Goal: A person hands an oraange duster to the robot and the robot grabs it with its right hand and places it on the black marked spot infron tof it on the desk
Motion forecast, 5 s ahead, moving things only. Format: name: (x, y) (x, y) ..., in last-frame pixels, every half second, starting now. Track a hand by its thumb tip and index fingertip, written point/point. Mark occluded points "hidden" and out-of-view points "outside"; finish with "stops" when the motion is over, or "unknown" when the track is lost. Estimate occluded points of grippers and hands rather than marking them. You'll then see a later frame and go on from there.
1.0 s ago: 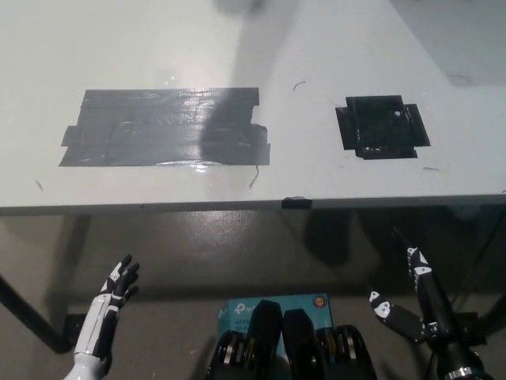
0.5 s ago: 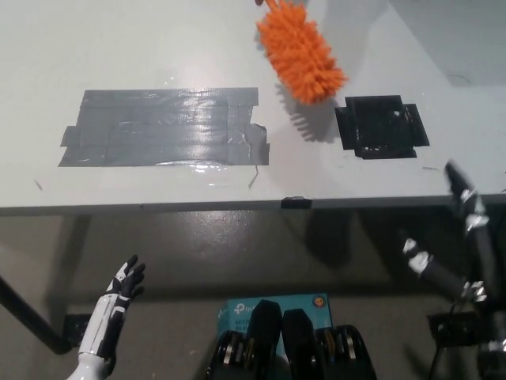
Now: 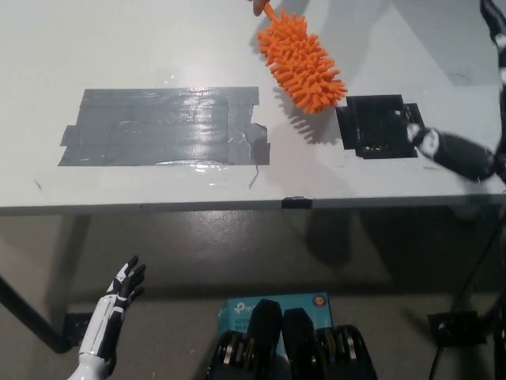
orange duster: (299, 55) (302, 56) (314, 56) (310, 62) (314, 69) (319, 57) (335, 35) (409, 10) (421, 58) (402, 127) (402, 134)
left robot hand: (142, 290)/(136, 257) (144, 285)/(138, 253) (145, 275)/(139, 244) (145, 266)/(140, 235) (144, 260)/(140, 230) (144, 258)/(138, 232) (151, 263)/(138, 238) (152, 264)/(137, 239) (152, 261)/(137, 235) stops
right robot hand: (403, 123)/(484, 0) (345, 49)/(403, 0) (308, 76)/(332, 9) (288, 105)/(310, 49) (308, 106)/(319, 61) (316, 87)/(328, 44) (325, 62)/(345, 17) (393, 32)/(423, 0) (409, 77)/(428, 22) (385, 130)/(391, 74) (375, 140)/(374, 83)
human hand: (267, 0)/(258, 13) (271, 0)/(261, 13) (279, 1)/(270, 16) (278, 5)/(269, 22) (282, 14)/(274, 32) outside outside outside outside outside outside

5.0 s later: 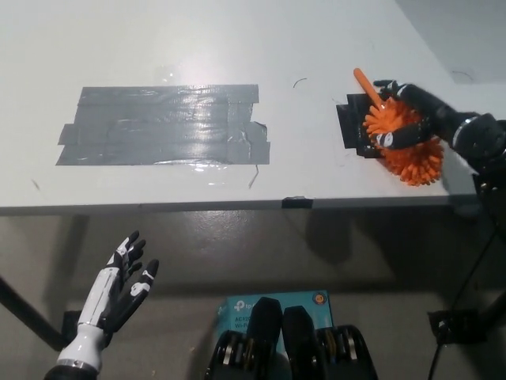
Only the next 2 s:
left robot hand: (156, 260)/(138, 232) (157, 256)/(138, 228) (157, 246)/(141, 220) (156, 263)/(142, 240) (157, 281)/(144, 259)
right robot hand: (375, 140)/(374, 83) (427, 44)/(486, 0) (435, 49)/(486, 25) (384, 248)/(398, 148) (353, 297)/(363, 232)

